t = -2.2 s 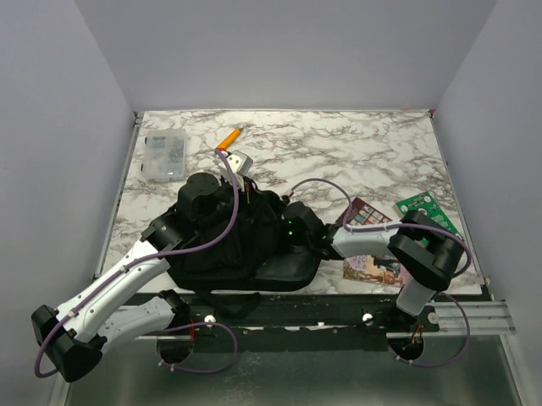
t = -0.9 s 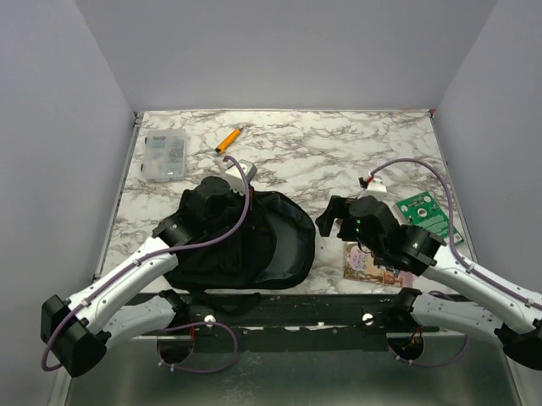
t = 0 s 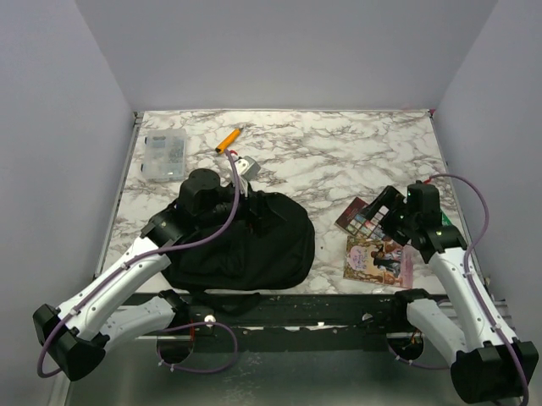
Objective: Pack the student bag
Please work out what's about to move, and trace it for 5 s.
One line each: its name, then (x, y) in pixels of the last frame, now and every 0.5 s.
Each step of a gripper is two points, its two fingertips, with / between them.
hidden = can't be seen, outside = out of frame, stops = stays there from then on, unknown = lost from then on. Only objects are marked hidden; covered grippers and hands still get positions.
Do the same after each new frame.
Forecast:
pink illustrated book: (378, 261) (378, 261) (378, 261) (378, 261) (378, 261) (382, 262) (372, 247) (357, 224) (356, 217) (357, 215) (353, 204)
maroon book with picture grid: (370, 226) (370, 226) (370, 226) (370, 226) (370, 226) (370, 226) (367, 223) (362, 217) stops
robot's left gripper: (270, 208)/(286, 221) (308, 233)/(324, 245) (344, 243)/(364, 253) (339, 245)/(360, 251) (346, 249)/(363, 249) (352, 249)/(353, 249) (340, 227)/(340, 227) (326, 212)/(326, 212) (329, 206)/(329, 206) (327, 214)/(327, 214) (303, 232)/(314, 231)
robot's right gripper: (362, 212)/(383, 230) (371, 221)/(391, 244) (385, 230)/(401, 256) (384, 236)/(398, 263) (378, 237)/(392, 263) (368, 235)/(382, 259) (365, 231)/(381, 254) (351, 224)/(370, 243) (350, 223)/(353, 245) (352, 217)/(351, 220) (354, 200)/(354, 201)

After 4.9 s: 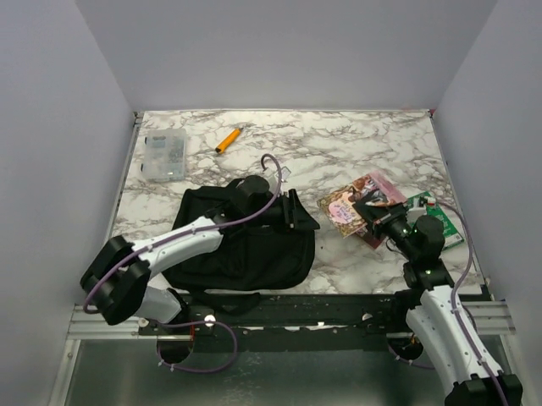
pink illustrated book: (361, 203) (323, 208) (292, 212) (269, 213) (260, 209) (263, 202) (265, 191) (256, 177) (247, 169) (242, 168) (237, 170)
robot's left gripper: (310, 228)/(319, 226) (269, 236)/(284, 245) (233, 225)/(251, 229) (236, 225)/(251, 226) (254, 220)/(257, 220) (260, 206)/(260, 206) (263, 191)/(263, 191) (256, 179)/(256, 179) (248, 169)/(248, 169) (241, 166)/(241, 166) (235, 171)/(235, 171)
robot's right gripper: (354, 206)/(354, 206) (341, 198)/(341, 198) (276, 221)/(276, 221) (264, 224)/(264, 224) (260, 225)/(260, 225) (259, 207)/(261, 215) (272, 198)/(275, 213) (268, 198)/(269, 213) (275, 195)/(273, 207) (240, 190)/(240, 195) (245, 184)/(245, 188)

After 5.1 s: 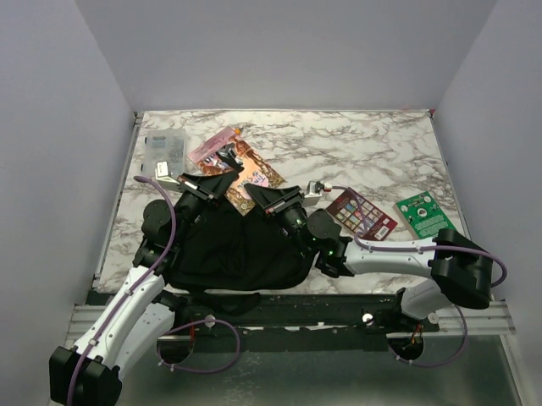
pink illustrated book: (236, 170) (257, 171) (303, 187) (348, 204) (358, 211) (343, 226) (294, 238) (266, 241) (245, 240) (251, 244) hidden
robot's left gripper: (234, 171)/(234, 171) (241, 194)/(246, 189) (249, 244)/(266, 245) (284, 236)/(309, 242) (289, 237)/(303, 241) (270, 218)/(270, 218) (248, 209)/(248, 209) (258, 213)/(258, 213) (259, 213)/(259, 213) (257, 215)/(257, 215) (260, 218)/(260, 218)
robot's right gripper: (247, 184)/(246, 186) (266, 184)/(266, 184) (332, 184)/(332, 184) (357, 212)/(357, 212) (360, 219)/(360, 219) (346, 232)/(346, 232) (308, 242)/(308, 242) (276, 243)/(276, 243) (250, 239)/(262, 247) (267, 248)/(274, 250) (248, 245)/(252, 247)

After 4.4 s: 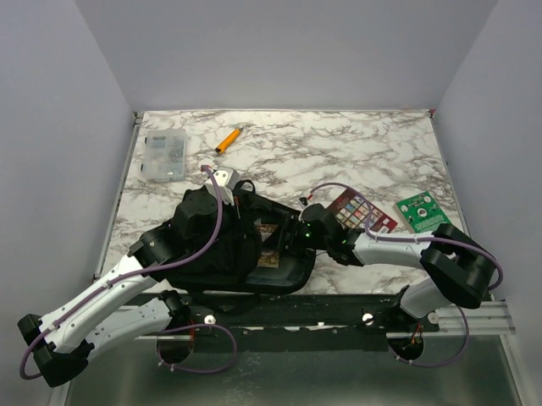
maroon book with picture grid: (362, 217) (362, 217) (362, 217) (362, 217) (362, 217) (362, 217) (362, 217) (357, 216) (335, 205) (340, 205) (341, 205)
robot's left gripper: (257, 215)/(257, 215) (260, 217)/(260, 217) (260, 220)/(260, 220) (261, 227)/(261, 227) (269, 241)/(269, 241) (278, 250)/(281, 251) (280, 244)/(292, 249) (280, 238)/(294, 246) (290, 228)/(305, 231) (329, 233)/(347, 225) (329, 232)/(341, 227)
robot's right gripper: (263, 245)/(275, 250) (252, 247)/(253, 248) (255, 239)/(270, 243) (292, 231)/(312, 229) (330, 210)/(355, 213) (354, 205)/(376, 217) (376, 205)/(394, 226) (367, 213)/(386, 232) (335, 220)/(355, 232) (345, 196)/(369, 208) (347, 201)/(364, 211)

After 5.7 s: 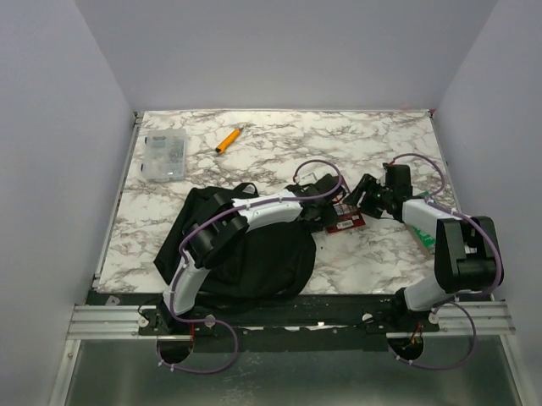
maroon book with picture grid: (340, 205) (341, 203) (344, 200) (345, 203) (346, 206) (346, 208) (346, 208) (345, 183) (326, 177) (308, 198) (306, 216)
robot's left gripper: (323, 228)/(334, 223) (331, 223)/(332, 223) (331, 217)/(331, 217) (333, 219)/(333, 219) (336, 220)/(336, 220) (340, 224)/(340, 224) (341, 228)/(341, 228) (320, 208)/(333, 207) (244, 178)/(257, 179) (248, 193)/(256, 199) (268, 196)/(266, 209)
robot's right gripper: (344, 201)/(357, 209) (342, 202)/(355, 211) (358, 203)/(373, 220) (348, 219)/(355, 238) (348, 220)/(346, 238) (350, 219)/(347, 231) (350, 224)/(350, 224) (355, 199)/(355, 199) (352, 177)/(352, 177) (341, 210)/(341, 210) (347, 227)/(347, 227)

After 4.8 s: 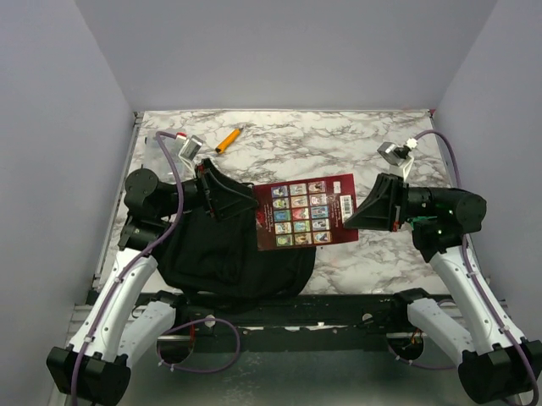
maroon book with picture grid: (306, 212) (307, 221) (296, 210) (281, 203) (284, 211) (288, 202) (329, 192) (353, 203) (342, 216) (305, 232) (262, 244)
robot's left gripper: (253, 189)/(257, 200) (274, 212)/(273, 217) (260, 199)/(260, 199) (252, 203)/(252, 203) (257, 211)/(257, 211) (258, 210)/(259, 211) (259, 237)/(275, 239) (288, 244)/(308, 250) (284, 239)/(284, 239) (259, 215)/(259, 215) (264, 218)/(264, 218)
robot's right gripper: (345, 222)/(344, 221) (348, 230)/(348, 230) (346, 227)/(339, 216) (331, 209)/(330, 204) (311, 194)/(304, 193) (308, 220)/(307, 220) (337, 197)/(338, 197) (362, 211)/(362, 211) (352, 222)/(352, 223) (316, 245)/(316, 245) (262, 251)/(262, 252)

